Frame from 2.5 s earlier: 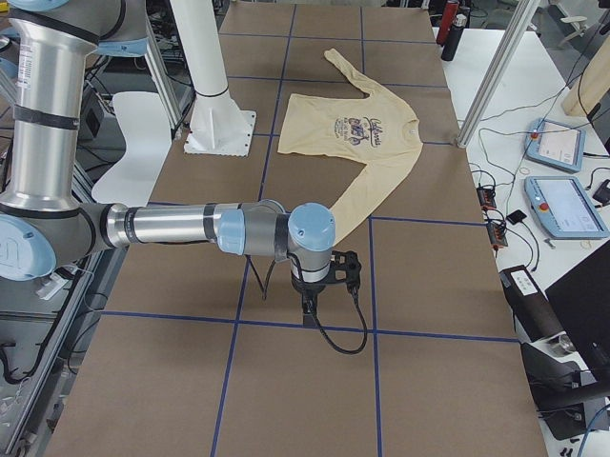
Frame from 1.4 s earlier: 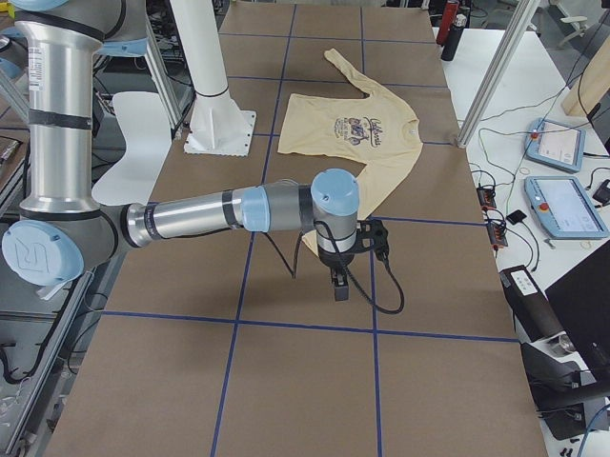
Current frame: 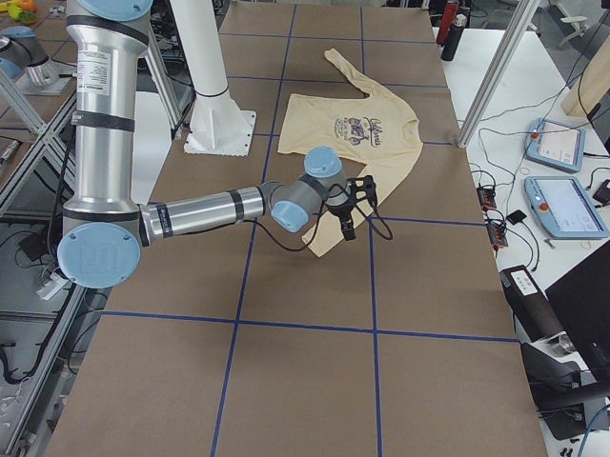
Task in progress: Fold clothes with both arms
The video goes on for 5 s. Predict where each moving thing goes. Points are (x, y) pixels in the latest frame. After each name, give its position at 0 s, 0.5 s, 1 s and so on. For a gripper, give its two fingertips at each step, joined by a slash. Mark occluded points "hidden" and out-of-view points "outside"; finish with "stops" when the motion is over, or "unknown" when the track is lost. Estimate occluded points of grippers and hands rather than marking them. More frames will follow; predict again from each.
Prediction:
robot's right gripper: (348, 212)/(352, 237) (328, 228)/(331, 250) (325, 242)/(328, 260) (322, 246)/(324, 259) (319, 247)/(321, 258) (319, 251)/(320, 256) (322, 239)/(322, 239) (346, 200)/(346, 201) (373, 154)/(373, 154) (397, 122)/(397, 123) (398, 96)/(398, 96)

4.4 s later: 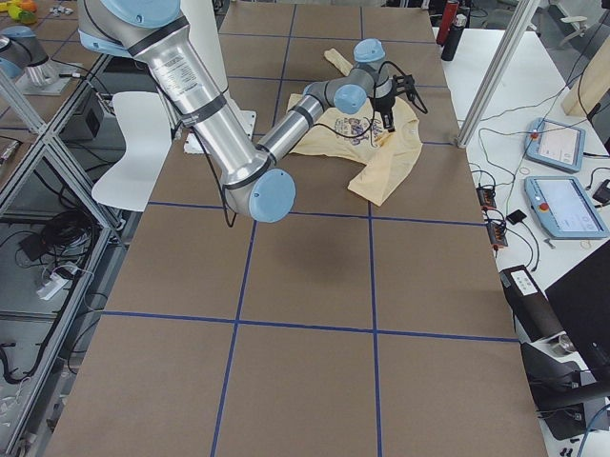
robot's left gripper: outside outside outside outside outside outside outside (370, 5)/(363, 14) (359, 16)/(352, 25) (348, 26)/(342, 35) (343, 36)/(337, 44)
robot's right gripper: (392, 129)/(392, 130) (401, 102)/(401, 103) (387, 79)/(387, 80) (381, 73)/(381, 73) (380, 71)/(380, 73) (381, 57)/(380, 70) (383, 59)/(381, 74) (381, 98)/(382, 114) (369, 141)/(376, 160) (360, 164)/(369, 186) (359, 167)/(368, 188)

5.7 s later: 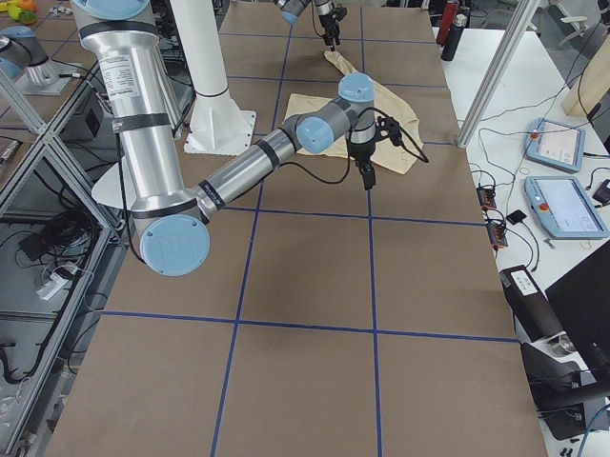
robot's left gripper: (338, 46)/(333, 52) (336, 49)/(331, 54) (335, 50)/(331, 55) (333, 53)/(333, 53) (337, 50)/(337, 51) (359, 52)/(359, 52) (377, 53)/(377, 53) (389, 61)/(389, 62) (387, 90)/(387, 90) (391, 113)/(391, 113) (388, 127)/(388, 127)

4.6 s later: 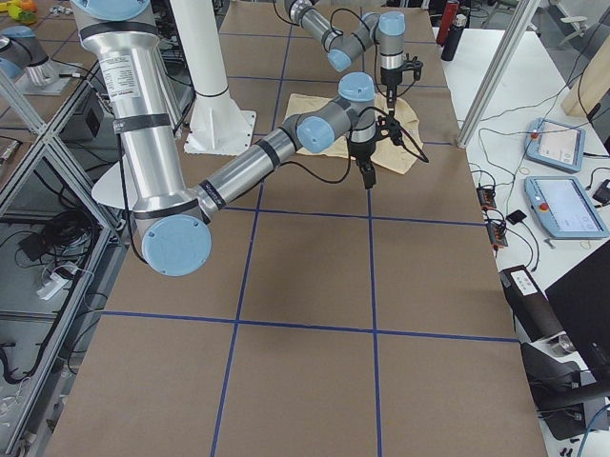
robot's left gripper: (391, 116)/(391, 117) (388, 130)/(388, 130) (388, 133)/(388, 138) (386, 115)/(383, 125) (359, 82)/(353, 91) (341, 70)/(335, 78) (320, 73)/(314, 81) (301, 86)/(297, 94) (296, 95)/(293, 101) stops
robot's right gripper: (360, 166)/(368, 187) (360, 165)/(368, 187) (360, 164)/(369, 186) (360, 152)/(366, 174) (341, 129)/(342, 150) (310, 124)/(309, 143) (294, 131)/(292, 148) stops

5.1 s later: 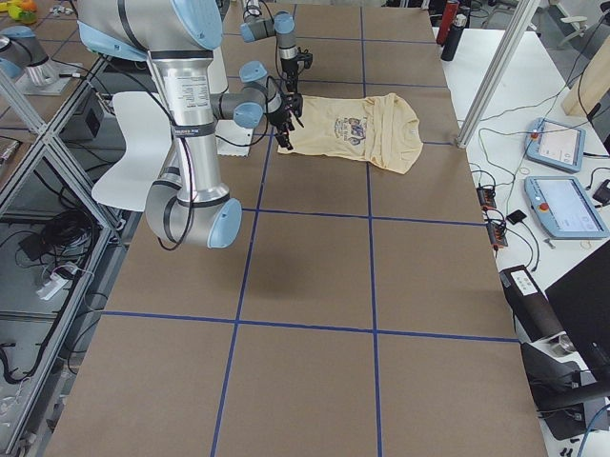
robot's right gripper: (292, 131)/(291, 149) (292, 131)/(291, 149) (292, 132)/(291, 149) (287, 136)/(285, 153) (284, 143)/(282, 155) (284, 144)/(283, 154) stops

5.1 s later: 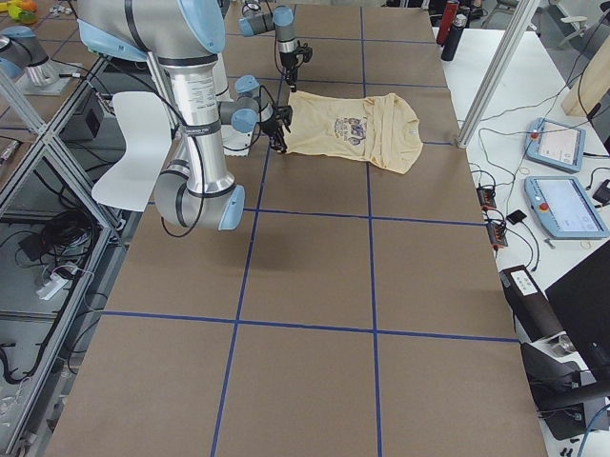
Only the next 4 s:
yellow long-sleeve printed shirt: (354, 130) (354, 130) (354, 130) (354, 130) (354, 130) (355, 129) (356, 128) (336, 127) (317, 127)
robot's left gripper: (294, 93)/(294, 93) (294, 93)/(294, 93) (294, 93)/(294, 93) (294, 93)/(294, 93) (294, 93)/(294, 93) (294, 92)/(294, 92) (292, 83)/(291, 83) (283, 67)/(283, 68) (268, 63)/(267, 63)
robot's right gripper: (285, 149)/(284, 153) (285, 150)/(285, 153) (285, 150)/(285, 153) (285, 151)/(284, 154) (285, 152)/(285, 152) (288, 148)/(288, 148) (291, 133)/(291, 134) (272, 130)/(272, 130) (246, 119)/(246, 119)

